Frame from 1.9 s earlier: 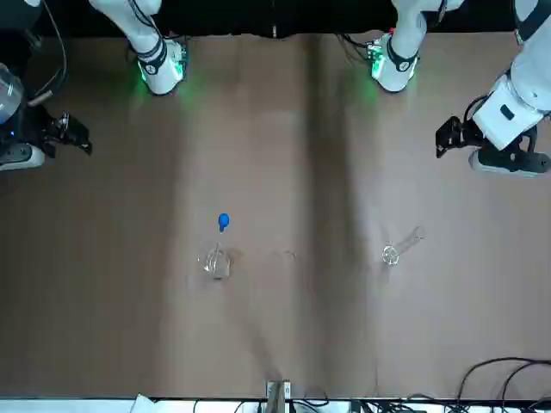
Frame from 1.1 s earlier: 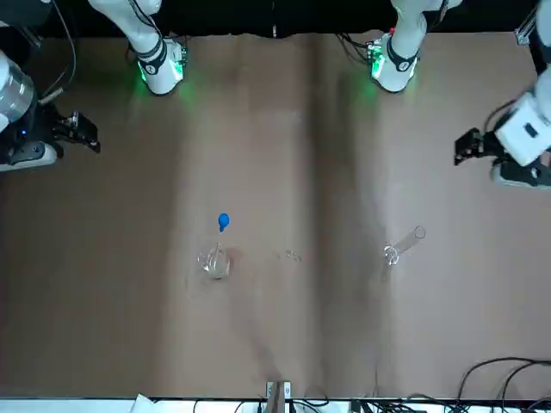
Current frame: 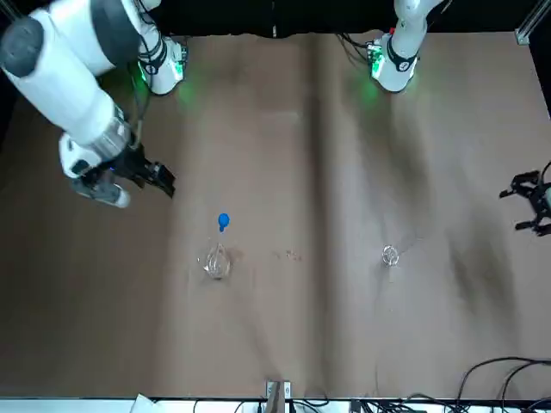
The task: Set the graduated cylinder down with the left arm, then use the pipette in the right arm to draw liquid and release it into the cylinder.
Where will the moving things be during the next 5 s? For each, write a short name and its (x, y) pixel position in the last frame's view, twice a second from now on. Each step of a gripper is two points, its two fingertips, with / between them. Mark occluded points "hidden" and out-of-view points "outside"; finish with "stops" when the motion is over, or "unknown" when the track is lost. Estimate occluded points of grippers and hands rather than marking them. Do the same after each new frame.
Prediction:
left gripper: (170, 197)/(175, 189) (204, 216)/(210, 209) (213, 228)/(221, 222) (218, 229)/(226, 226) (222, 230)/(231, 230) (221, 228)/(230, 229) stops
right gripper: (499, 196)/(516, 228) (479, 220)/(491, 256) (453, 228)/(460, 264) (432, 230)/(435, 266) (413, 232)/(413, 267) (396, 236)/(399, 270) (390, 240)/(392, 267) (387, 243)/(389, 264) (387, 246)/(389, 263) stops

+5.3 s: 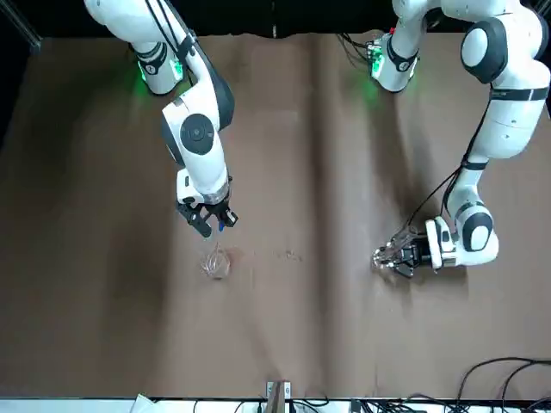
glass graduated cylinder: (393, 247) (359, 246) (324, 246) (304, 244) (294, 241) (285, 238) stops
left gripper: (220, 225)/(230, 227) (220, 224)/(230, 227) (220, 224)/(229, 226) (219, 224)/(229, 226) (219, 223)/(228, 226) (218, 223)/(228, 226) (217, 222)/(227, 226) (216, 222)/(225, 226) (214, 222)/(223, 226) (211, 221)/(220, 226) (209, 222)/(217, 227)
right gripper: (378, 250)/(380, 263) (347, 249)/(348, 262) (316, 248)/(317, 261) (299, 245)/(298, 258) (290, 241)/(289, 254) (282, 238)/(282, 251) (283, 238)/(282, 251) (283, 238)/(282, 251) (284, 236)/(283, 253) (285, 233)/(285, 257) (285, 226)/(288, 262)

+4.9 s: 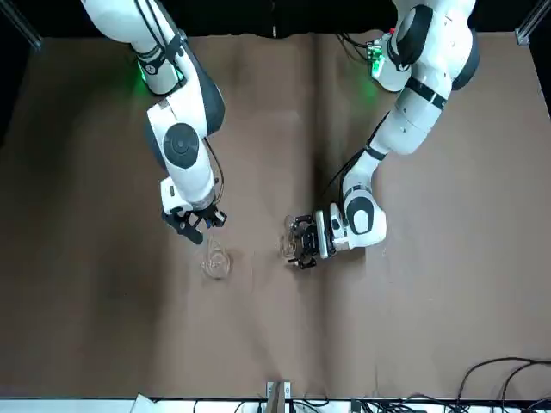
glass pipette with blue bulb: (210, 238) (209, 239) (208, 239) (208, 239) (206, 233) (205, 227) (205, 222) (206, 213) (214, 202) (222, 190) (232, 182)
left gripper: (209, 222)/(218, 227) (207, 223)/(216, 228) (205, 224)/(213, 229) (205, 225)/(212, 230) (204, 218)/(207, 225) (202, 209)/(201, 217) (202, 204)/(201, 213) (202, 194)/(200, 203) (209, 184)/(207, 192) (217, 173)/(214, 182) (225, 163)/(223, 173)
right gripper: (285, 226)/(288, 262) (296, 239)/(300, 273) (319, 254)/(324, 288) (337, 253)/(344, 288) (354, 242)/(364, 276) (371, 229)/(385, 261) (391, 200)/(413, 225) (409, 174)/(416, 174) (428, 153)/(432, 155) (445, 135)/(446, 141) (435, 142)/(436, 148)

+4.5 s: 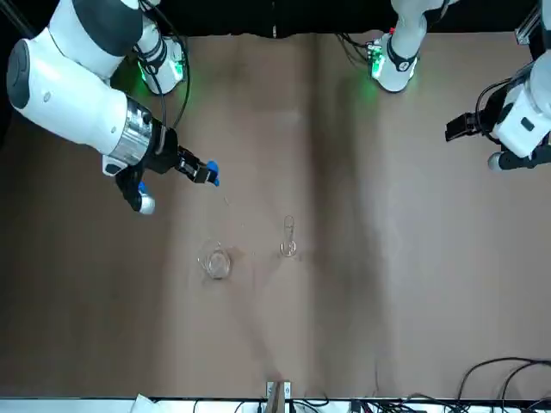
glass pipette with blue bulb: (221, 191) (232, 182) (241, 176) (249, 175) (258, 177) (266, 176) (268, 177) (267, 182) (273, 186) stops
left gripper: (216, 174)/(214, 182) (225, 164)/(223, 173) (233, 157)/(231, 166) (241, 154)/(238, 164) (248, 153)/(245, 163) (256, 149)/(253, 160) (260, 150)/(256, 161) (260, 156)/(256, 166) (265, 160)/(262, 169) stops
right gripper: (446, 134)/(447, 140) (436, 141)/(437, 148) (425, 146)/(427, 152) (418, 147)/(420, 153) (416, 148)/(418, 154) (412, 149)/(414, 155) stops

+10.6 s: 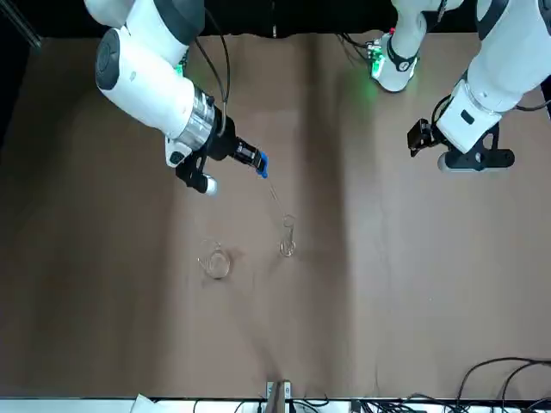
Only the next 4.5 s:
glass pipette with blue bulb: (272, 188) (272, 188) (271, 185) (270, 182) (256, 188) (229, 202) (203, 217) (204, 226) (209, 234) (213, 243)
left gripper: (265, 162)/(262, 171) (265, 162)/(262, 171) (265, 158)/(261, 167) (264, 153)/(261, 163) (251, 161)/(247, 170) (225, 178)/(221, 187) (199, 195)/(195, 203) (200, 206)/(196, 215) (205, 217)/(201, 226) (210, 228)/(206, 237)
right gripper: (411, 150)/(412, 157) (411, 150)/(412, 157) (411, 150)/(412, 157) (411, 150)/(412, 157) (408, 149)/(410, 156) (404, 147)/(406, 154) (400, 145)/(402, 152) stops

